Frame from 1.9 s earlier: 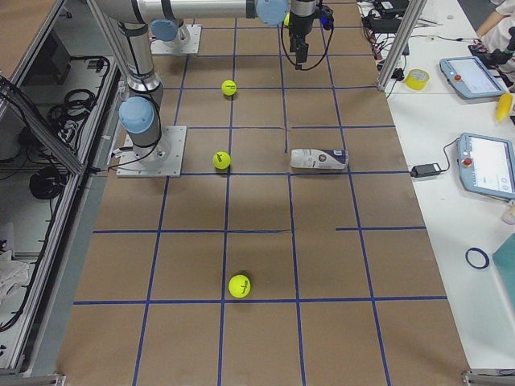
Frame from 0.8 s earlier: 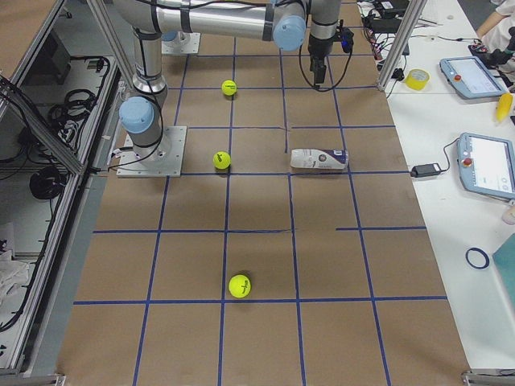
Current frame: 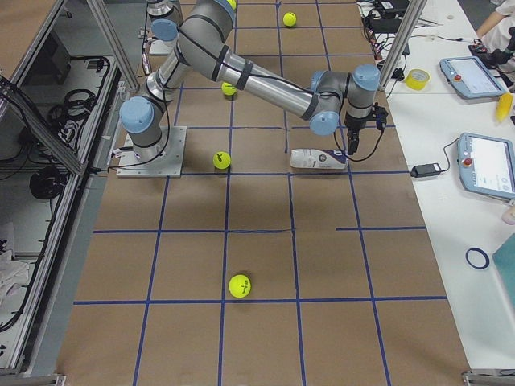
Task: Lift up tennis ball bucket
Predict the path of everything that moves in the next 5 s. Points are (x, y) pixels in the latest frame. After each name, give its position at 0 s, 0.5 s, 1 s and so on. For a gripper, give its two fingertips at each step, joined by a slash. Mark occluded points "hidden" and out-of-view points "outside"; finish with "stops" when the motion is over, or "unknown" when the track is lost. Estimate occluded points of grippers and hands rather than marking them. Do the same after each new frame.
white tennis ball can: (319, 159) (319, 159) (319, 154) (319, 139) (318, 123) (313, 100) (304, 74) (294, 68) (291, 70) (289, 71) (287, 72)
black robot gripper: (351, 155)/(352, 150) (348, 163)/(348, 156) (346, 162)/(345, 154) (344, 142)/(343, 135) (343, 121)/(341, 117) (331, 90)/(328, 87) (310, 55)/(306, 55) (292, 50)/(287, 50) (296, 47)/(290, 47) (299, 44)/(292, 44) (303, 41)/(295, 41)

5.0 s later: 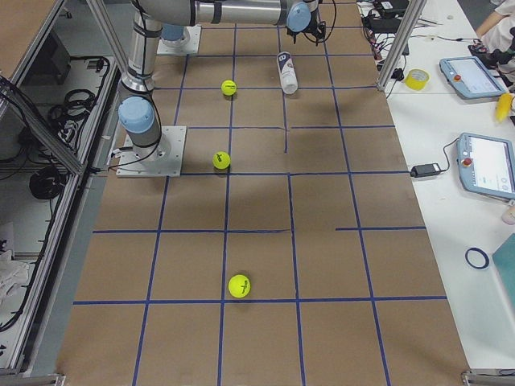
white tennis ball can: (287, 72) (287, 72) (287, 72) (287, 72) (287, 72) (288, 72) (290, 71) (293, 69) (306, 53) (318, 38) (320, 37)
yellow banana: (504, 106) (504, 106) (504, 106) (504, 106) (504, 106) (504, 107) (505, 108) (506, 110) (508, 116) (511, 123) (513, 128)
black robot gripper: (303, 41)/(295, 41) (306, 47)/(300, 45) (309, 53)/(305, 49) (310, 58)/(308, 53) (306, 64)/(305, 59) stops

